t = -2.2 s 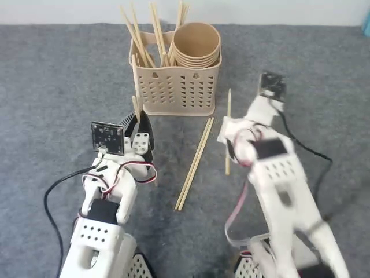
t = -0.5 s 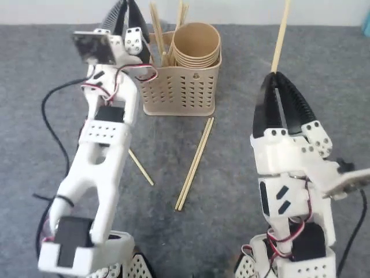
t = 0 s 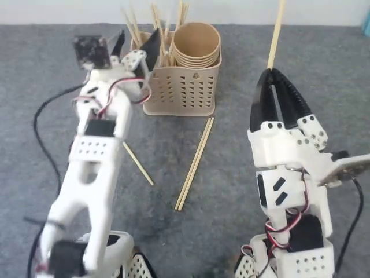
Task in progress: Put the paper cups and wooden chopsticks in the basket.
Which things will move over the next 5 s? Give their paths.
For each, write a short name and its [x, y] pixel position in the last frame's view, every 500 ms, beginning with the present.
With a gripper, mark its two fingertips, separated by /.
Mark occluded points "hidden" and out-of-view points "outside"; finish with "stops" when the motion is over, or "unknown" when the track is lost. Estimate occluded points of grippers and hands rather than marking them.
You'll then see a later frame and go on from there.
wooden chopstick: [270, 69] [243, 50] [198, 23] [151, 5] [149, 23] [157, 41] hidden [160, 52] stops
left gripper: [123, 30]/[158, 28] [58, 108]/[91, 94] [75, 130]/[105, 116] [82, 126]/[111, 115] [81, 126]/[111, 115] [81, 126]/[111, 115] [80, 125]/[111, 115] [83, 130]/[113, 119] [89, 130]/[118, 121] [95, 130]/[122, 124] [101, 129]/[123, 125]
right gripper: [267, 69]/[275, 69] [240, 49]/[249, 47] [195, 20]/[201, 19] [139, 0]/[146, 0] [128, 0]/[138, 0] [127, 0]/[146, 0] [139, 0]/[146, 0] [178, 47]/[186, 46] [192, 86]/[203, 86] [207, 125]/[220, 125] [217, 153]/[232, 154]

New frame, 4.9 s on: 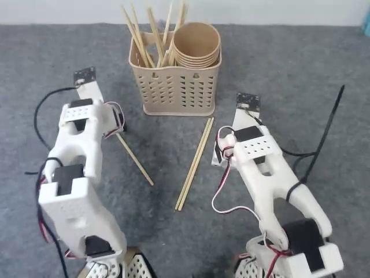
wooden chopstick: [127, 148] [116, 152] [113, 158] [112, 156] [112, 156] [112, 156] [112, 156] [112, 156] [109, 155] [109, 153] [110, 152]
wooden chopstick: [197, 164] [197, 164] [197, 164] [197, 164] [197, 164] [197, 164] [199, 152] [204, 131] [194, 64] [177, 45] [162, 50]
left gripper: [99, 130]/[125, 125] [107, 128]/[118, 126] [109, 139]/[116, 138] [107, 137]/[113, 136] [107, 137]/[113, 136] [107, 137]/[113, 136] [107, 137]/[113, 136] [107, 137]/[113, 136] [105, 136]/[111, 136] stops
right gripper: [217, 153]/[232, 154] [217, 153]/[232, 154] [209, 146]/[225, 152] [201, 148]/[216, 154] [197, 149]/[212, 155] [195, 148]/[207, 152] [198, 136]/[207, 138] [201, 116]/[210, 116] [189, 57]/[199, 57] [165, 24]/[179, 21] [144, 10]/[160, 4]

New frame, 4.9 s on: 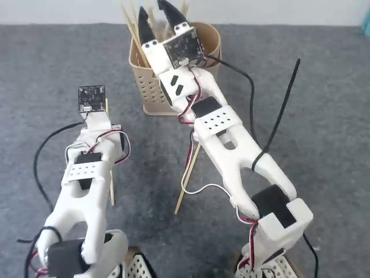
wooden chopstick: [110, 152] [110, 151] [109, 149] [109, 146] [102, 117] hidden hidden hidden [144, 44] [151, 62] [152, 64]
wooden chopstick: [162, 49] [160, 57] stops
left gripper: [106, 134]/[112, 133] [106, 133]/[112, 132] [105, 131]/[112, 130] [104, 126]/[111, 125] [96, 97]/[102, 96] [85, 45]/[92, 44] [83, 0]/[93, 0] [111, 0]/[122, 0] [126, 1]/[145, 1] [118, 35]/[142, 36] [104, 118]/[113, 117]
right gripper: [142, 6]/[160, 0] [156, 33]/[161, 31] [213, 67]/[219, 65] [216, 130]/[221, 128] [216, 154]/[221, 152] [215, 153]/[220, 151] [215, 153]/[220, 151] [215, 153]/[220, 151] [215, 153]/[220, 151] [216, 154]/[222, 152] [217, 157]/[225, 157]

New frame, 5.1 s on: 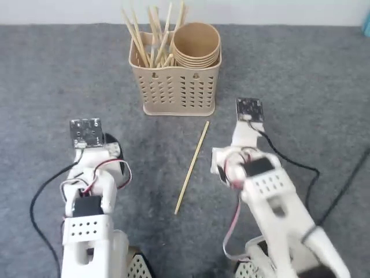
wooden chopstick: [192, 167] [192, 167] [193, 169] [193, 168] [193, 168] [194, 169] [207, 150] [213, 87] [186, 28] [169, 42] [166, 62]
left gripper: [101, 134]/[107, 133] [104, 148]/[111, 147] [101, 146]/[131, 145] [102, 147]/[132, 147] [104, 149]/[133, 148] [105, 150]/[134, 149] [105, 150]/[134, 149] [105, 150]/[131, 150] [107, 147]/[123, 147] [108, 144]/[116, 143] [108, 141]/[115, 141]
right gripper: [217, 158]/[225, 158] [188, 145]/[205, 147] [190, 147]/[208, 149] [191, 148]/[207, 150] [191, 149]/[206, 150] [194, 150]/[206, 151] [208, 137]/[216, 138] [216, 77]/[223, 78] [187, 11]/[196, 11] [164, 21]/[176, 17] [169, 47]/[186, 41]

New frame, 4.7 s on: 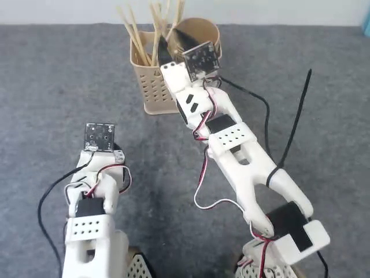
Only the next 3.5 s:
left gripper: [108, 143]/[115, 142] [108, 140]/[115, 140] [110, 146]/[117, 145] [113, 153]/[120, 153] [117, 161]/[123, 161] [107, 177]/[114, 176] [105, 181]/[112, 180] [105, 181]/[112, 180]
right gripper: [161, 35]/[175, 28] [174, 54]/[194, 49] [201, 90]/[219, 85] [231, 129]/[244, 125] [262, 169]/[270, 166] [262, 188]/[268, 187] [262, 191]/[268, 191] [264, 192]/[270, 191]

